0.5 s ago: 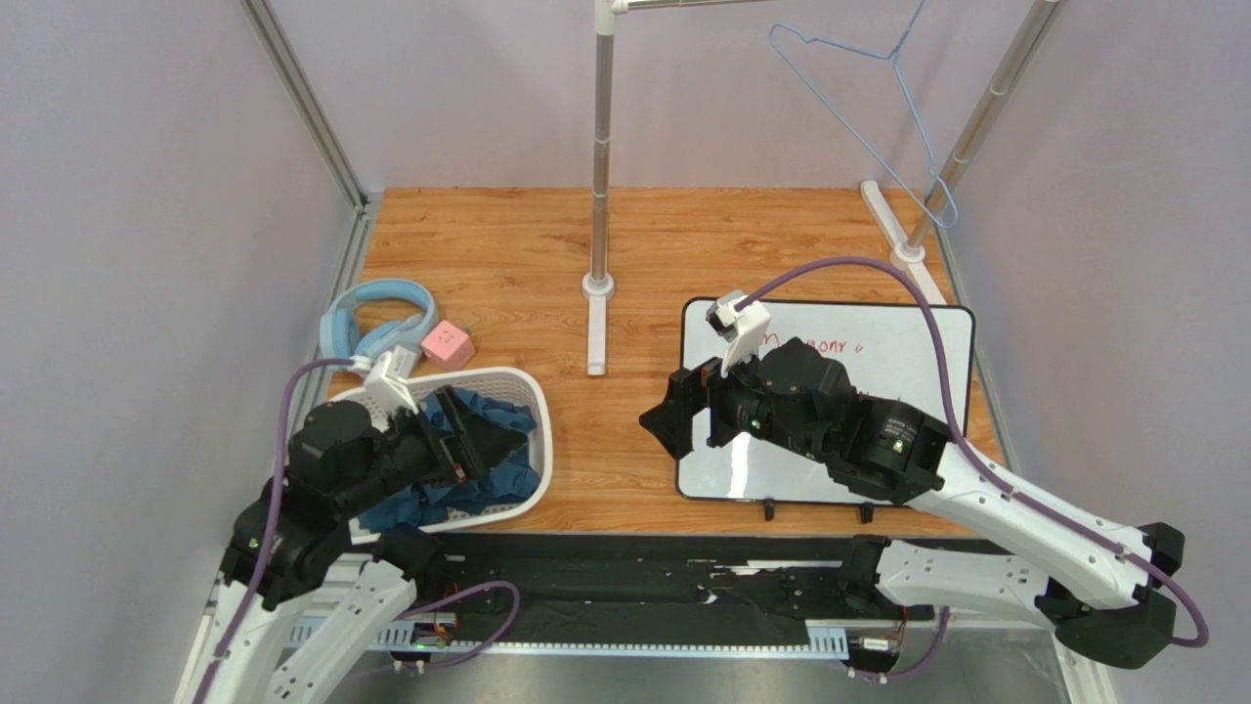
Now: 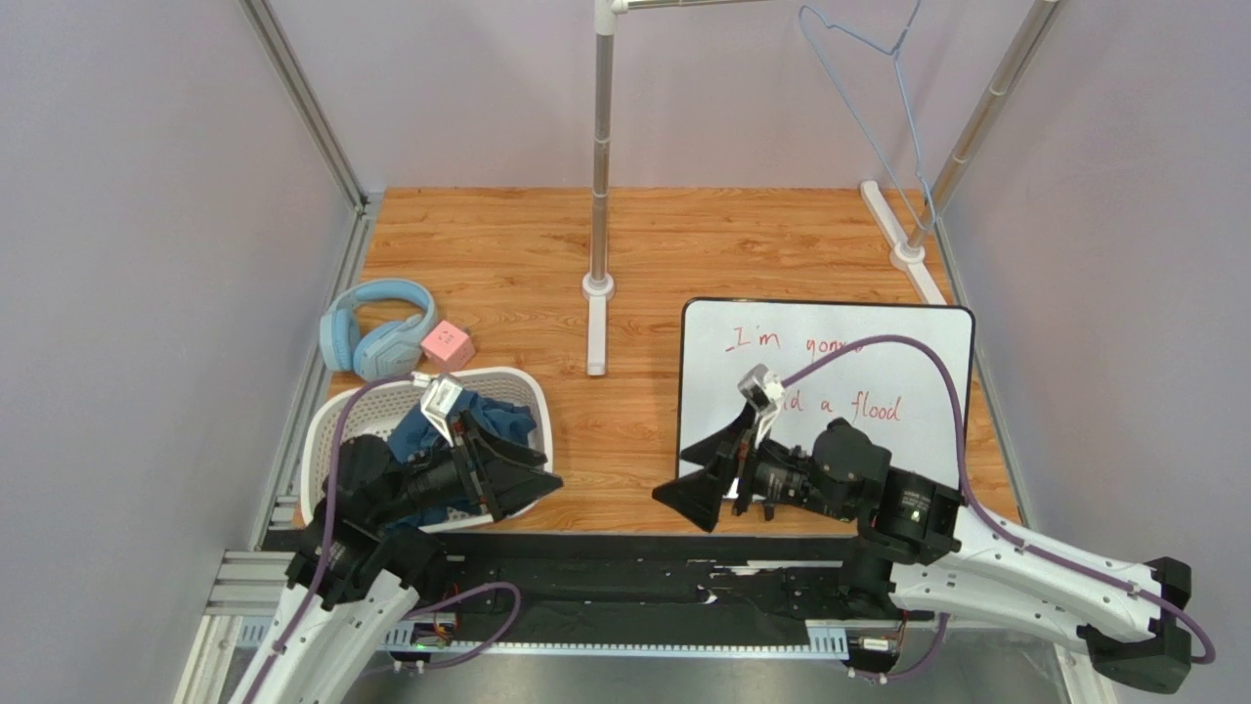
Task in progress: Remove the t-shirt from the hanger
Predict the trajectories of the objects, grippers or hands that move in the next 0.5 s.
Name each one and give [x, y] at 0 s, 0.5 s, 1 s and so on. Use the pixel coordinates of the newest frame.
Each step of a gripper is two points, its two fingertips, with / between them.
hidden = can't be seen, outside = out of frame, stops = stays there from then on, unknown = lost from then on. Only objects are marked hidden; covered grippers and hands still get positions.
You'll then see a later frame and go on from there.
robot's left gripper: [545, 455]/[561, 476] [567, 487]/[569, 510]
robot's right gripper: [651, 493]/[679, 456] [667, 545]/[675, 505]

